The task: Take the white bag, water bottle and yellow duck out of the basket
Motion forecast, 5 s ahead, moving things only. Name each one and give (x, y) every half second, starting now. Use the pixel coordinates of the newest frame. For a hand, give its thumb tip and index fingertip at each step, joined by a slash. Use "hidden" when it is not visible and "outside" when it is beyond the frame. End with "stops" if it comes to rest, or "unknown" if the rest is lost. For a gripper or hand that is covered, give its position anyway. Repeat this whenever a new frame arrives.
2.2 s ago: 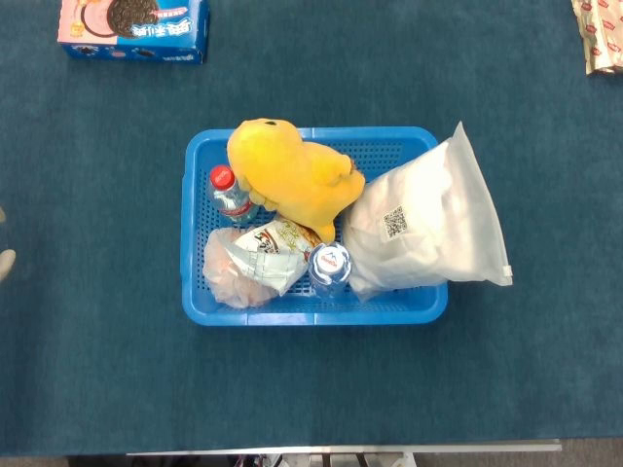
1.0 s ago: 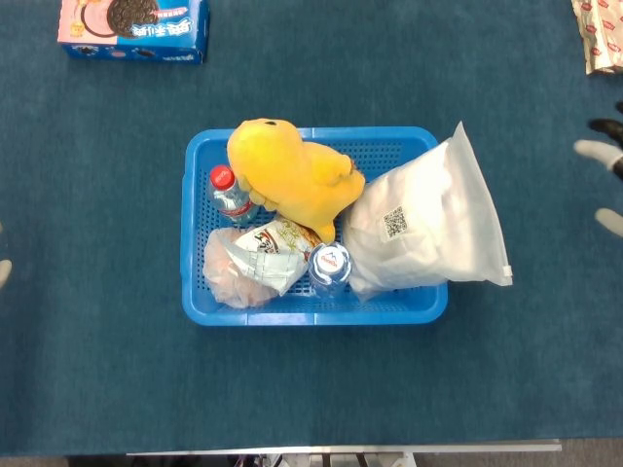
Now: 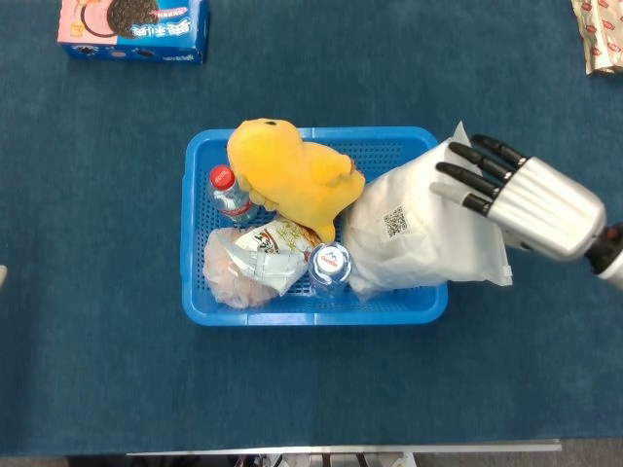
white plastic bag: (427, 220) (429, 218) (429, 217) (458, 183) (516, 163) (577, 186) (612, 229) (621, 233) stops
right robot hand: (489, 232)/(433, 188) (463, 212)/(438, 193) (474, 202)/(464, 190) (519, 169)/(507, 156) outside outside outside (515, 217)/(474, 166) (428, 240)/(373, 207) (395, 259)/(328, 233) (369, 272)/(290, 245)

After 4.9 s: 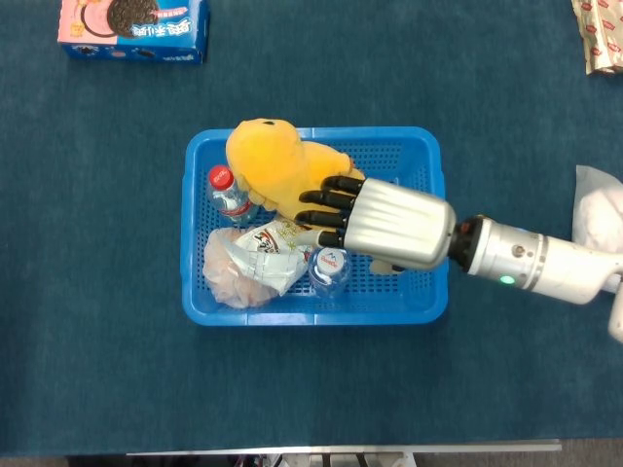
white-capped water bottle: (329, 270) (329, 270) (332, 268) (340, 265) (351, 261) (353, 249) (370, 222) (430, 217) (497, 250) (480, 278) (481, 281)
right robot hand: (374, 267)/(295, 240) (359, 284)/(282, 256) (355, 290)/(288, 266) (355, 289)/(316, 272) (359, 287)/(334, 267) (358, 274)/(335, 253) (375, 249)/(354, 224) (436, 245)/(418, 216) (507, 270)/(482, 234) (524, 286)/(470, 230) (513, 238)/(457, 174)

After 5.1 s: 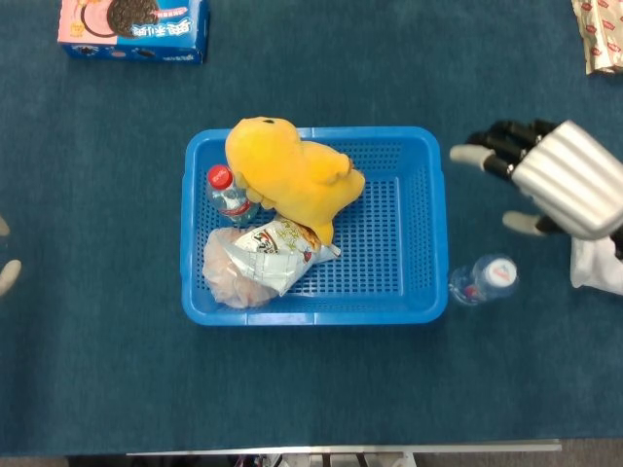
yellow plush duck: (292, 174) (292, 174) (292, 174) (292, 174) (292, 174) (294, 175) (292, 177) (284, 170) (282, 149) (180, 80) (59, 86)
printed snack packet: (275, 254) (275, 254) (275, 254) (275, 254) (275, 254) (275, 254) (277, 255) (283, 257) (293, 257) stops
left robot hand: (16, 264)/(5, 232) (92, 245)/(90, 208) (186, 237)/(205, 182) (229, 225)/(250, 169) (242, 211)/(276, 136) (259, 207)/(299, 119) (267, 201)/(293, 129) (266, 195)/(277, 137) (241, 188)/(270, 119) (152, 140)/(170, 61) (55, 141)/(59, 60)
right robot hand: (507, 219)/(454, 154) (531, 170)/(487, 97) (565, 146)/(530, 70) (574, 147)/(542, 70) (580, 152)/(549, 75) (585, 157)/(557, 80) (587, 160)/(561, 84) (586, 161)/(559, 85) (586, 161)/(558, 85) (588, 164)/(561, 89) (588, 169)/(560, 94)

